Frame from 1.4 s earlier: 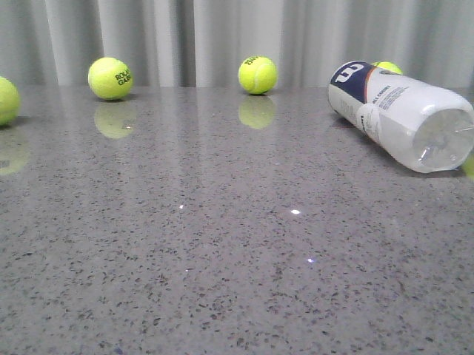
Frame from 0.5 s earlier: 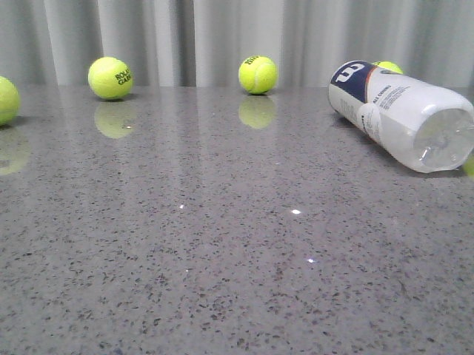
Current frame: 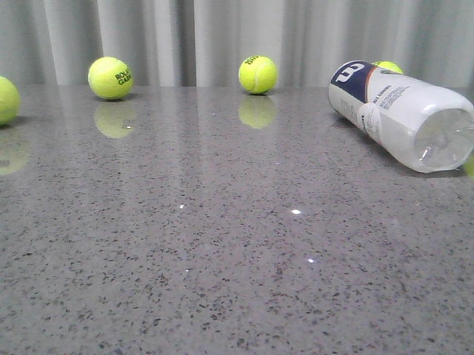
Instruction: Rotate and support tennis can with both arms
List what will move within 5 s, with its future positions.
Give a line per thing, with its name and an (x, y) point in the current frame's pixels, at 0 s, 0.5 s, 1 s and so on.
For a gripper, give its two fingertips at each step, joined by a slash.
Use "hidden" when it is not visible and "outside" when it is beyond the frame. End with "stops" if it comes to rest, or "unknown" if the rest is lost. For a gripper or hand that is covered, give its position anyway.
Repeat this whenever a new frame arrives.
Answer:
white and blue tennis can: (399, 115) (399, 115) (399, 115) (400, 100) (401, 75) (403, 50) (314, 69) (243, 97) (243, 113) (242, 117) (242, 119)
robot's right gripper: outside outside outside (377, 37)/(431, 45) (354, 110)/(399, 115) (351, 41)/(391, 45) (251, 16)/outside (222, 122)/(222, 98) (222, 132)/(223, 109) (222, 137)/(223, 109) (222, 137)/(223, 109)

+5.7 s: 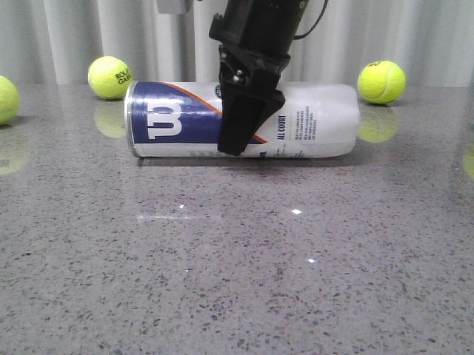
robot's right gripper: (225, 132)/(226, 106) (226, 123)/(227, 97) (228, 110)/(228, 84) (229, 108)/(229, 83) (232, 110)/(231, 85) (235, 113)/(233, 89) (236, 114)/(235, 90) (238, 76)/(238, 53) outside outside outside

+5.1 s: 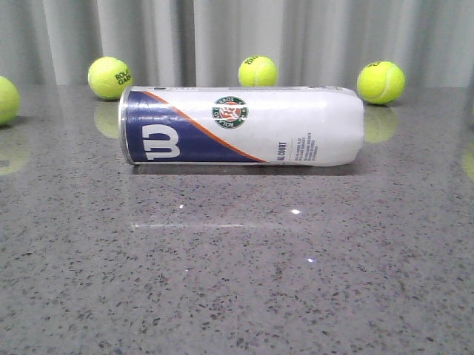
robot's left gripper: outside outside outside outside outside outside outside outside (66, 104)/(95, 60) (121, 124)/(146, 79) (172, 117)/(185, 90)

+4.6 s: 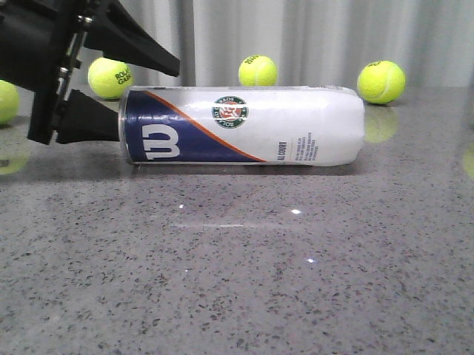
white and blue tennis can: (241, 126) (248, 118) (190, 53) (85, 38) (3, 35) (8, 69) (10, 62) (11, 56) stops
robot's left gripper: (137, 130)/(161, 85) (180, 101)/(184, 90) outside outside outside outside outside outside outside outside outside

